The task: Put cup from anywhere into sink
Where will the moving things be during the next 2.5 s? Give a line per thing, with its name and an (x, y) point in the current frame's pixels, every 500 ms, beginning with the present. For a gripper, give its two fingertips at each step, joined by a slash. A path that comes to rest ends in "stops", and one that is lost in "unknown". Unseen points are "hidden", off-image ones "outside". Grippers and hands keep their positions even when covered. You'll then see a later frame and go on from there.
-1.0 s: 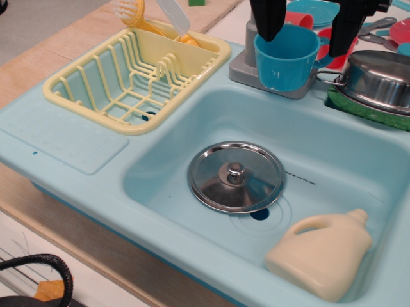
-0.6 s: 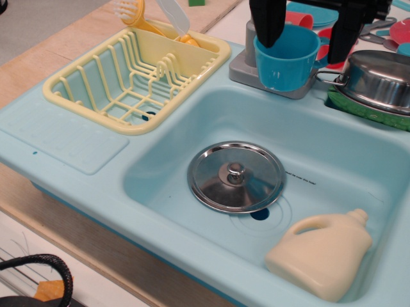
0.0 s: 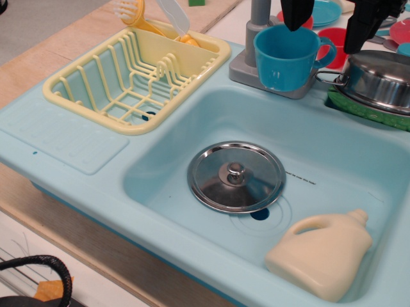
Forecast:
blue plastic cup: (288, 58) (288, 58) (288, 58) (277, 62) (261, 67) (234, 104)
black robot gripper: (293, 30)/(350, 53) (285, 50)/(338, 69) (277, 70)/(325, 86) (279, 78)/(303, 94) (275, 81)/(292, 95) (253, 119)/(272, 133)

